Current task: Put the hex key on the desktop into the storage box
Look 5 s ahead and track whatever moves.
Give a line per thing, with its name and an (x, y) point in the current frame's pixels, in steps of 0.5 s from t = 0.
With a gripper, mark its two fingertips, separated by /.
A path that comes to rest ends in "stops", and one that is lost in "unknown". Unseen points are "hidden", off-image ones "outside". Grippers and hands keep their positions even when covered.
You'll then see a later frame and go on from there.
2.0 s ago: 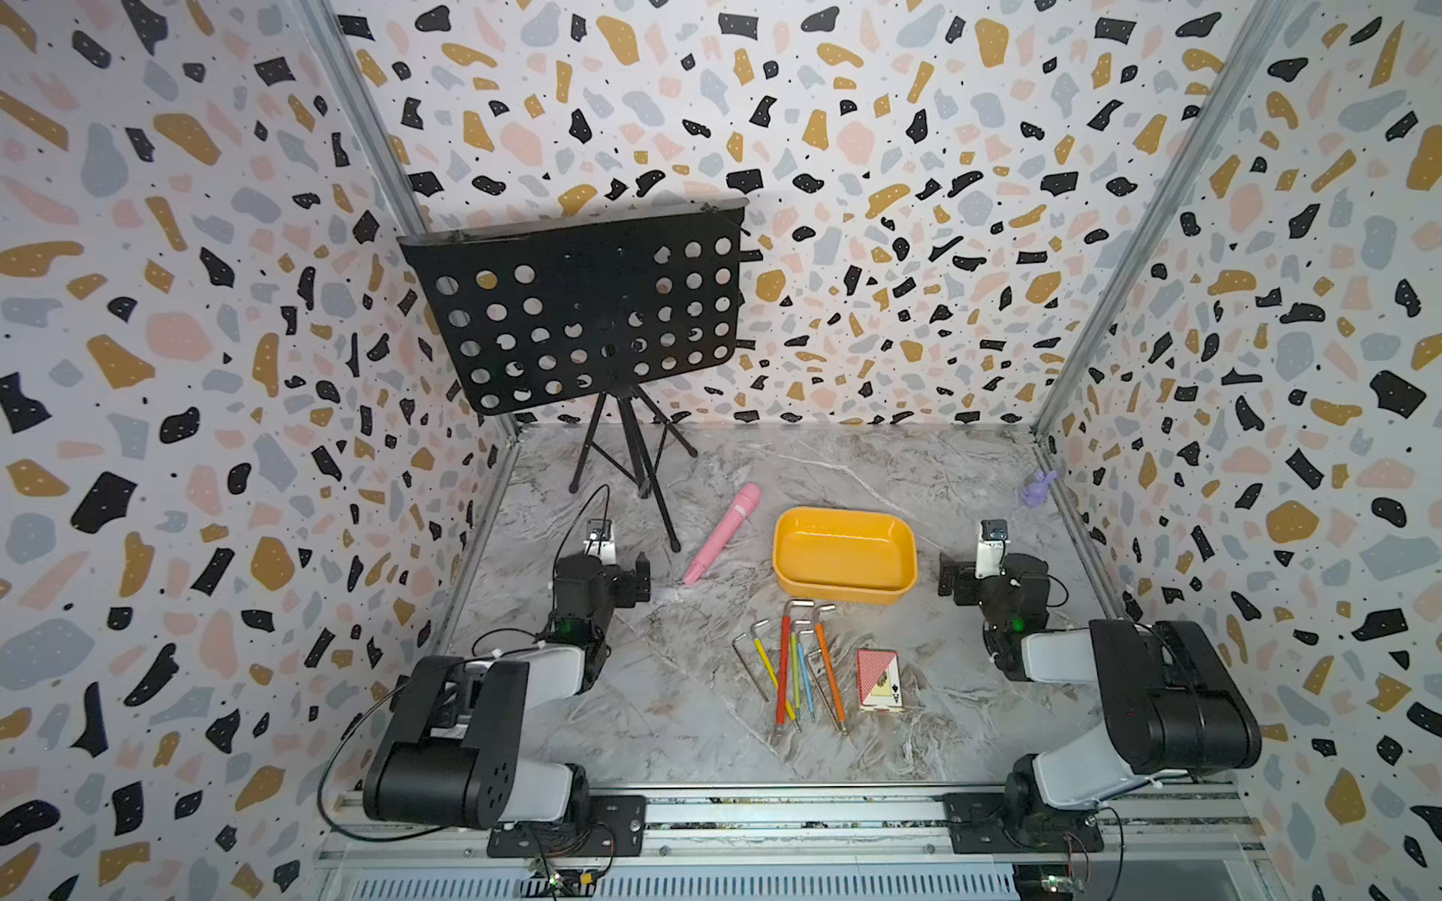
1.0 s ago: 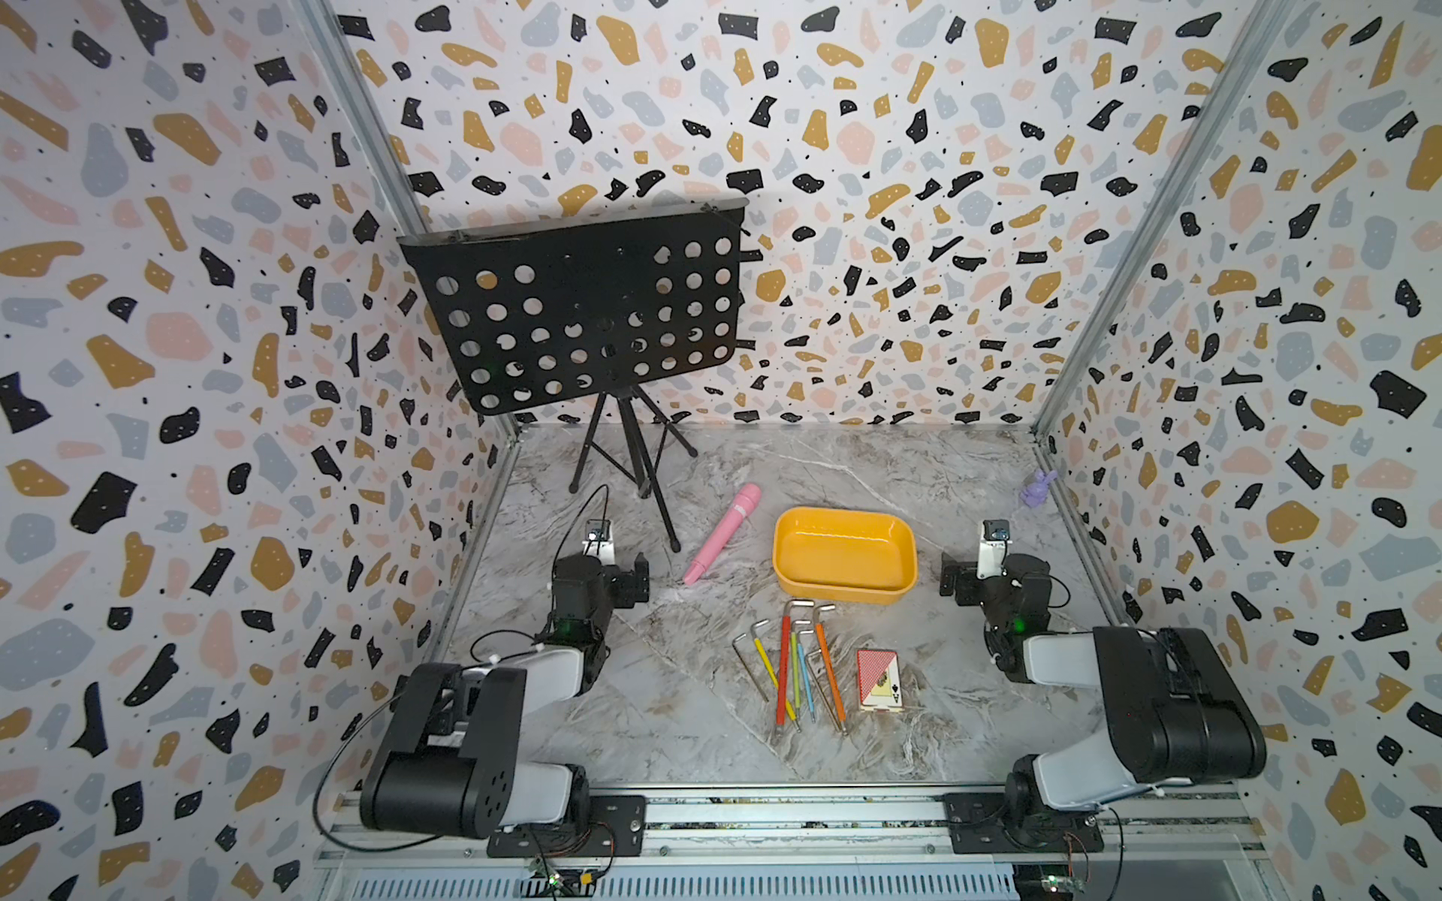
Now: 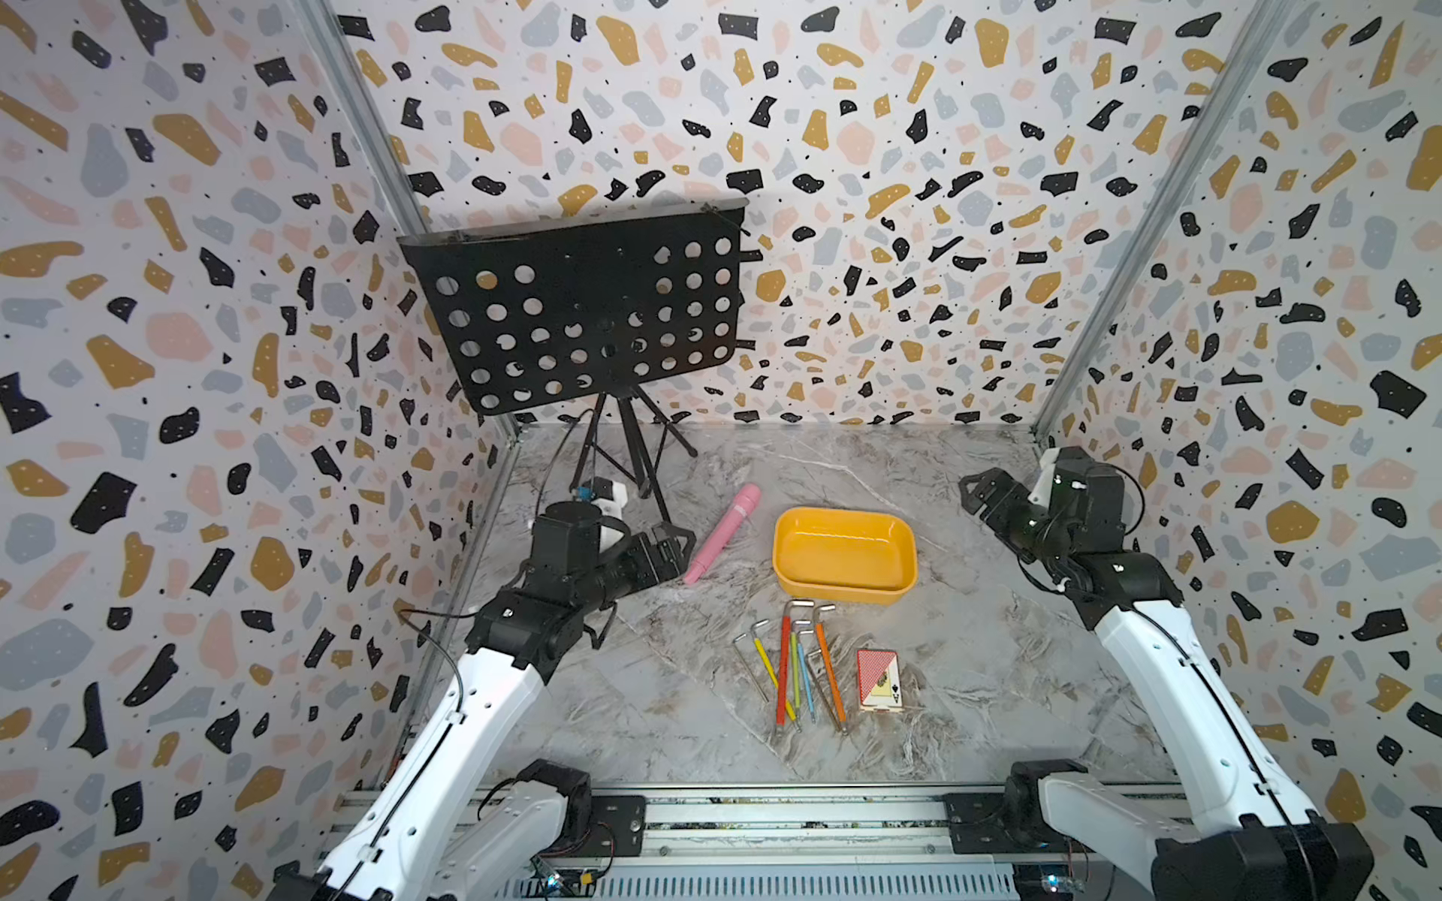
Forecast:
orange hex key: (829, 667) (829, 667) (829, 667) (829, 667) (833, 669) (832, 662) (849, 596) (856, 554) (853, 557) (848, 568) (843, 574)
left gripper: (669, 529)/(694, 541) (656, 604)/(671, 624) (647, 613)/(665, 628) (647, 613)/(665, 628) (647, 613)/(665, 628) (647, 613)/(665, 628) (641, 620)/(677, 638) (633, 628)/(678, 655) stops
right gripper: (962, 489)/(987, 473) (872, 631)/(883, 606) (827, 664)/(847, 658) (818, 667)/(838, 662) (822, 669)/(836, 664) (822, 660)/(834, 655) (849, 605)/(859, 599) (858, 568)/(868, 561) (848, 565)/(857, 559) (843, 573)/(852, 567) (834, 560)/(850, 556)

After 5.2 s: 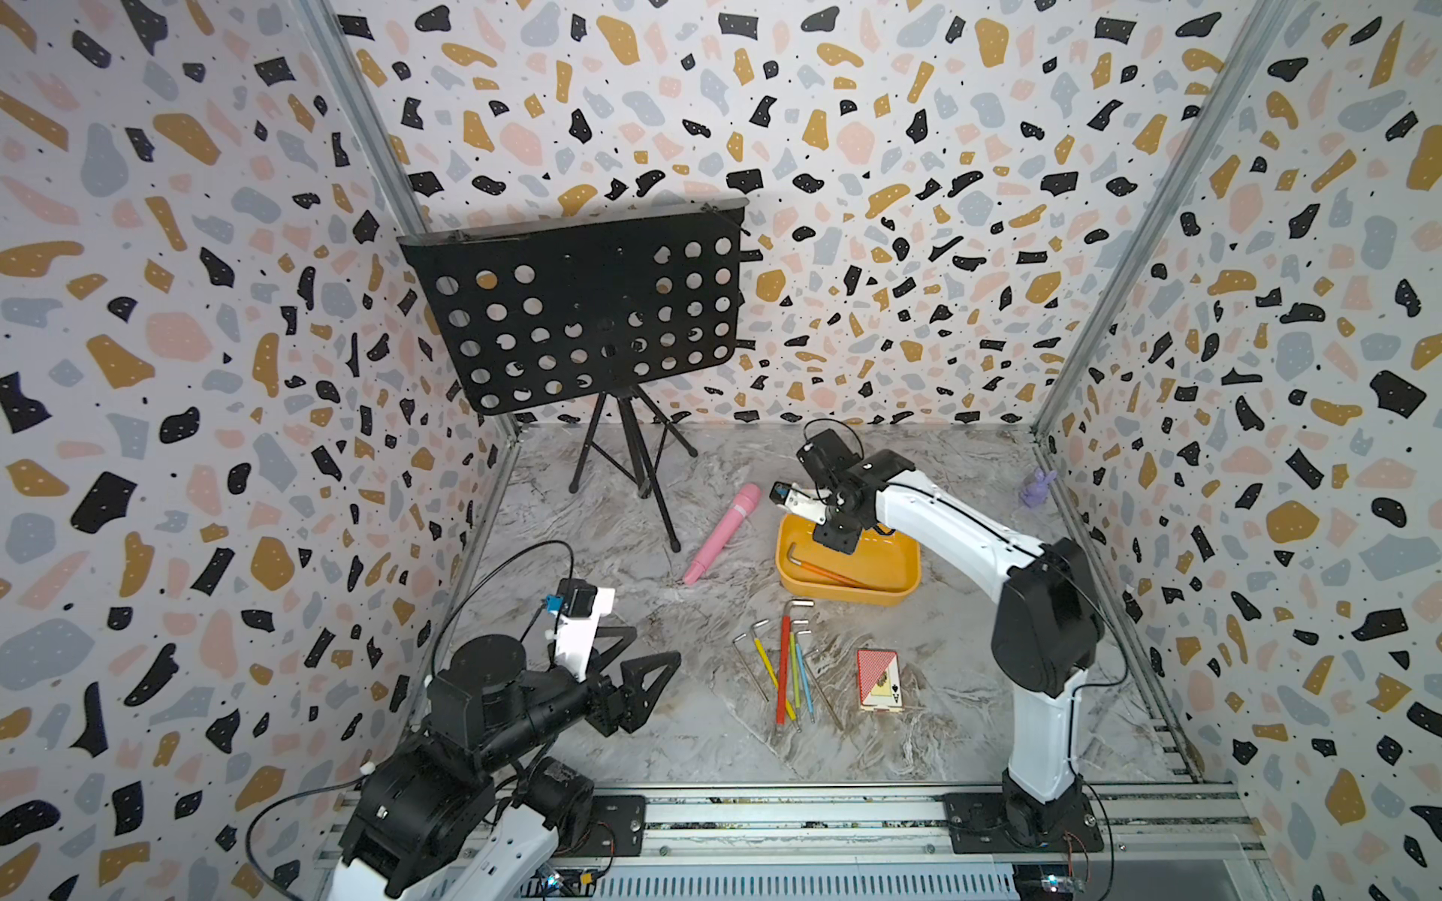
thin bronze hex key: (825, 696) (825, 696) (825, 696) (825, 696) (825, 695) (827, 680) (847, 597) (841, 568) (831, 553) hidden (829, 552)
right gripper: (829, 550)/(849, 547) (825, 631)/(847, 627) (821, 692)/(843, 685) (817, 696)/(837, 688) (814, 698)/(830, 689) (820, 686)/(829, 679) (838, 607)/(849, 601) (843, 584)/(853, 577) (840, 571)/(855, 567) (817, 600)/(837, 595) (786, 642)/(809, 636)

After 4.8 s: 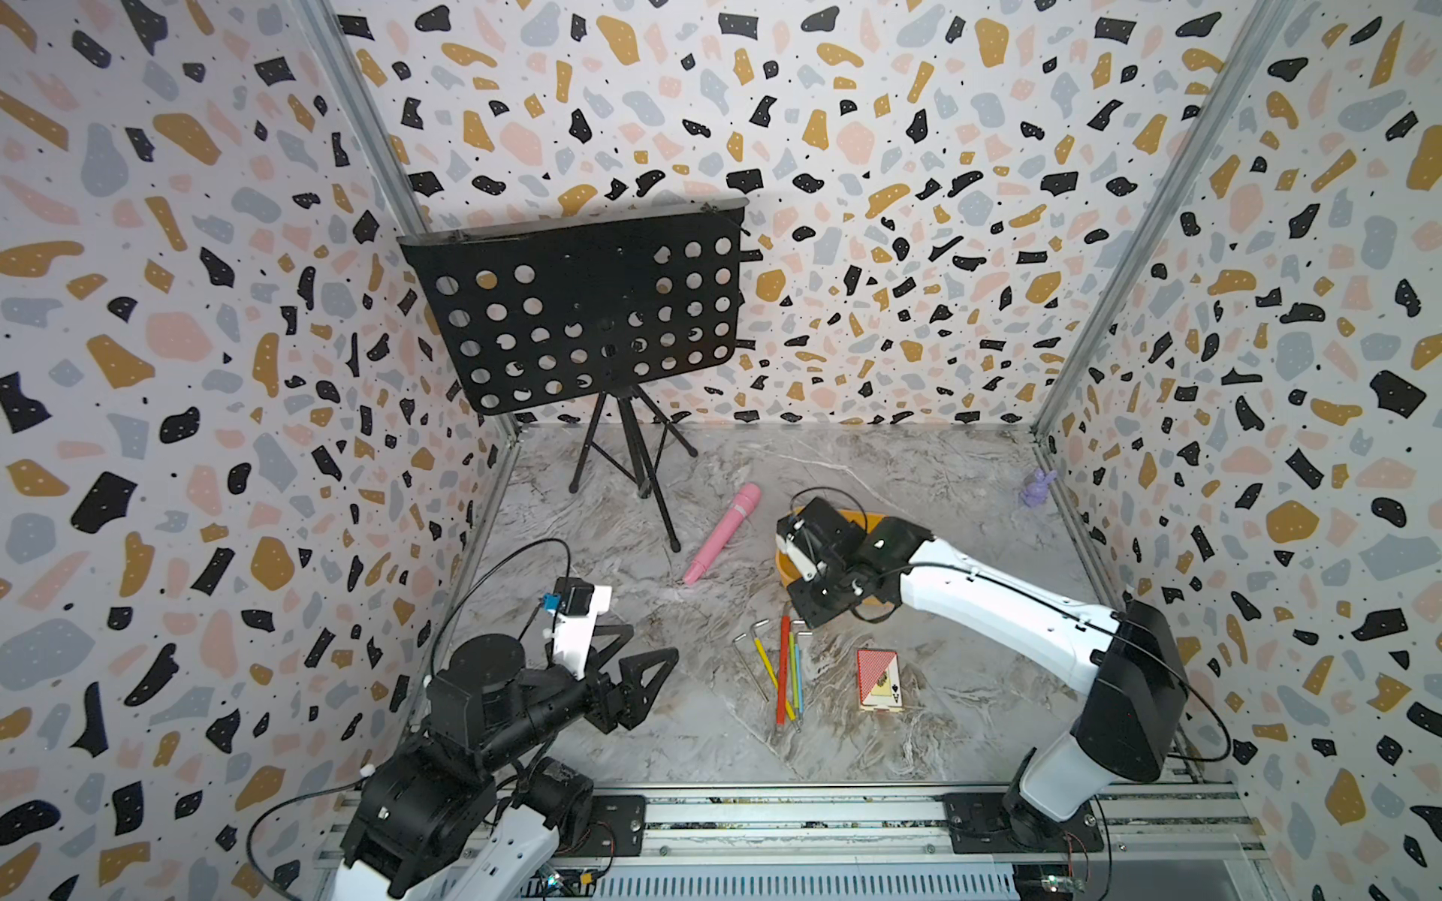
red hex key: (784, 667) (784, 667) (784, 667) (784, 667) (784, 667) (789, 658) (832, 559) (861, 538) (854, 557) (851, 566) (843, 543)
right gripper: (802, 626)/(822, 619) (775, 655)/(799, 651) (773, 661)/(795, 659) (774, 665)/(795, 663) (778, 667)/(791, 664) (783, 661)/(796, 658) (832, 572)/(843, 566) (869, 552)/(878, 545) (854, 561)/(862, 557) (847, 568)/(856, 564) (840, 546)/(849, 541)

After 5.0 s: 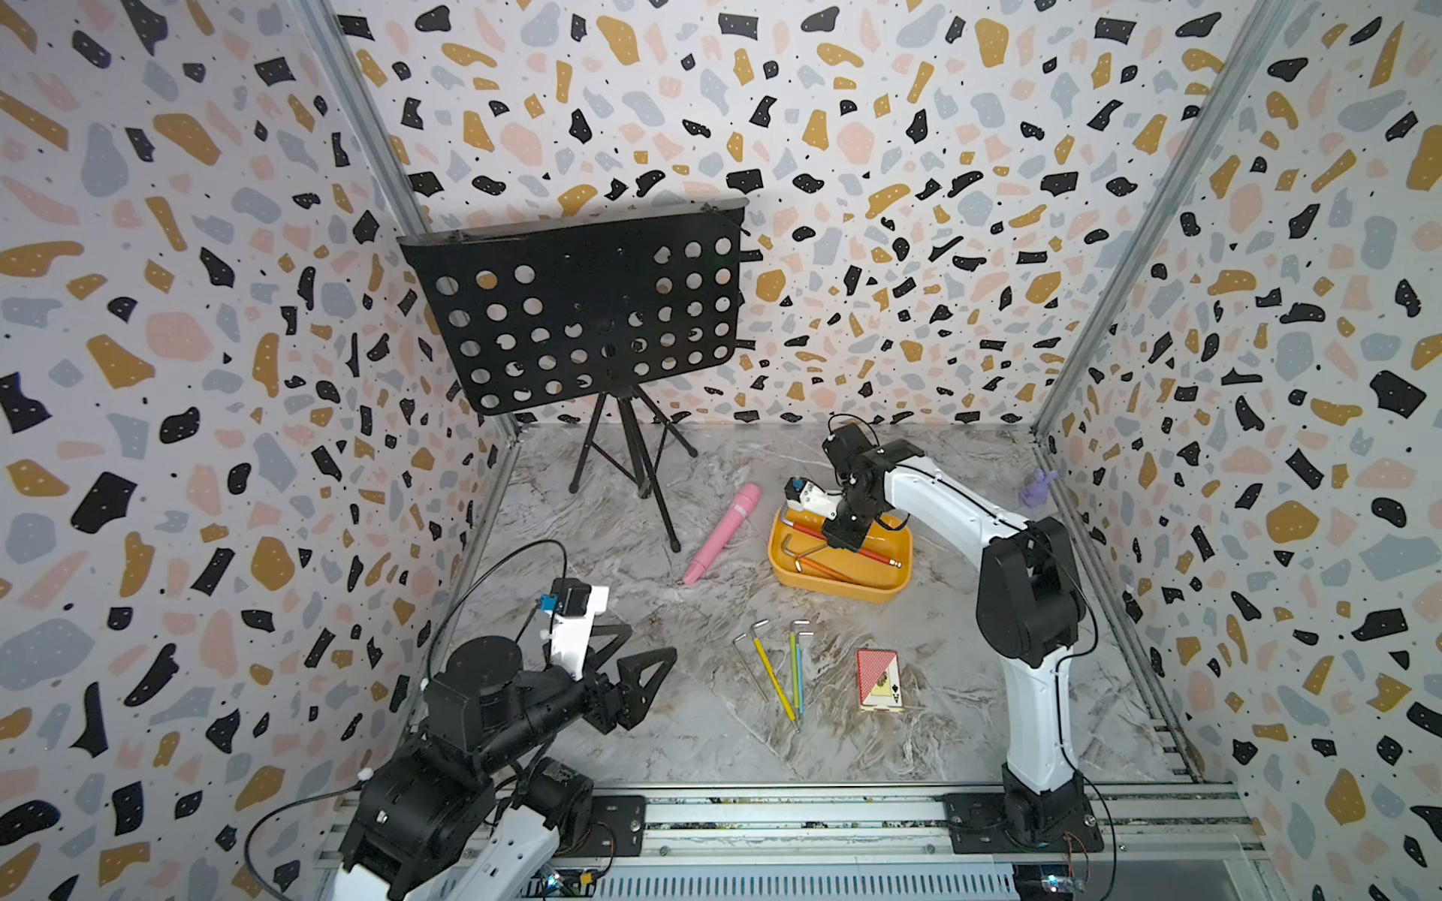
right gripper: (840, 545)/(849, 541) (840, 554)/(849, 548) (835, 565)/(853, 561) (831, 563)/(852, 558) (831, 551)/(852, 544) (815, 643)/(835, 636) (792, 676)/(813, 671) stops

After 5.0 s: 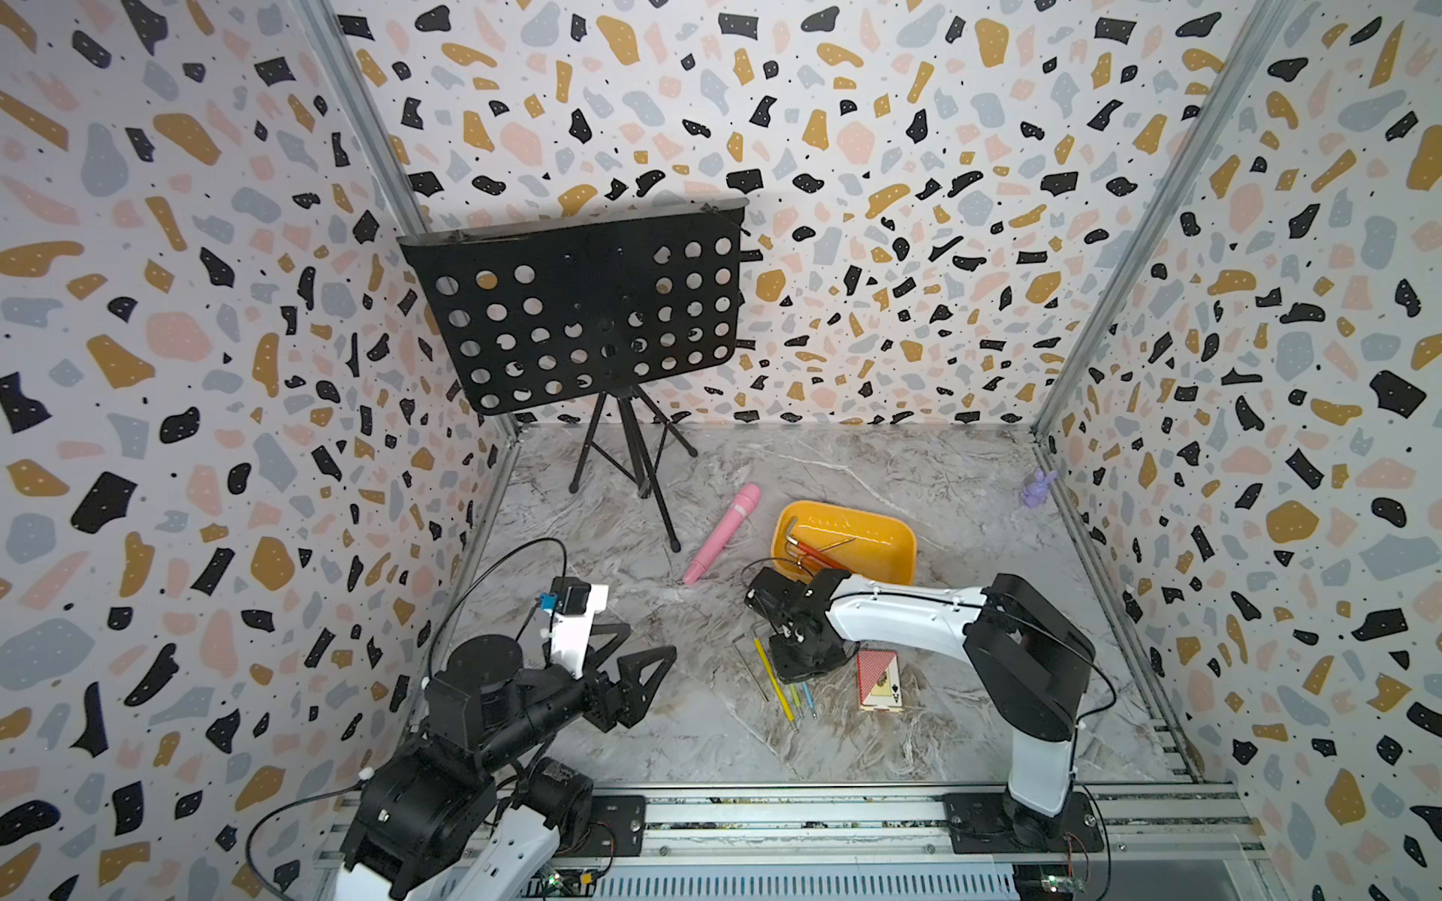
blue hex key: (802, 671) (802, 671) (811, 651) (847, 555) (860, 538) (858, 554) (858, 558) hidden hidden (858, 559) (858, 559)
right gripper: (795, 678)/(807, 673) (795, 676)/(807, 671) (802, 655)/(813, 651) (847, 569)/(858, 563) (859, 549)/(869, 542) (854, 559)/(868, 552) (850, 544)/(869, 538) (806, 622)/(828, 615) (780, 655)/(802, 649) (771, 658)/(793, 651) (771, 664)/(791, 658)

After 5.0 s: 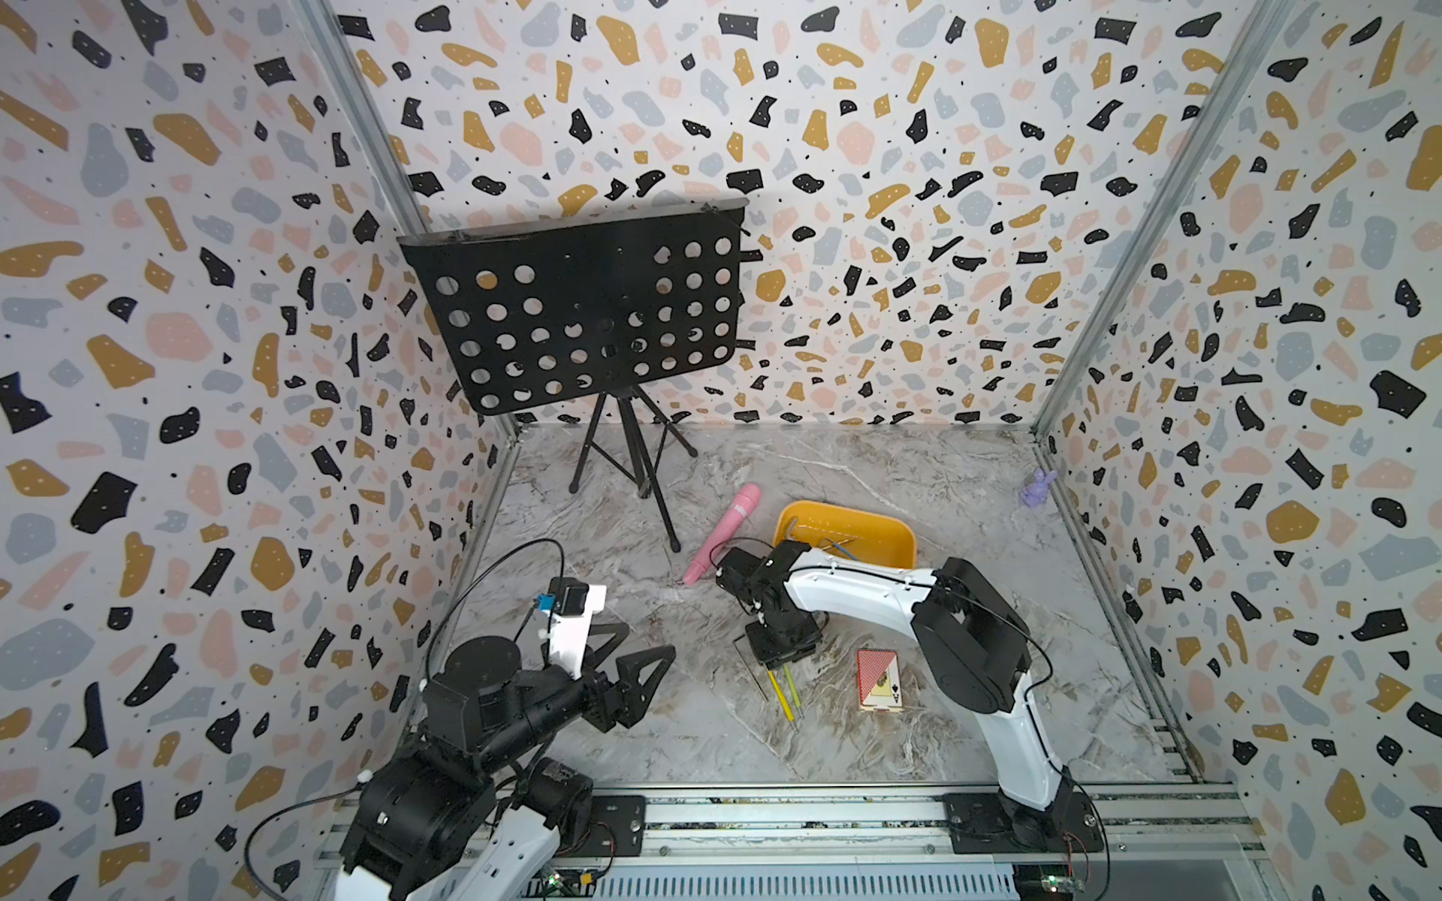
lime green hex key: (786, 669) (786, 669) (788, 669) (800, 641) (832, 571) (856, 535) (856, 554) (858, 556) (858, 556) hidden hidden
right gripper: (771, 664)/(791, 658) (775, 664)/(789, 660) (777, 664)/(789, 660) (789, 636)/(800, 632) (824, 573)/(834, 568) (848, 541)/(858, 535) (845, 559)/(856, 552) (836, 556)/(855, 549) (814, 549)/(835, 543) (761, 643)/(784, 636) (759, 655)/(782, 649)

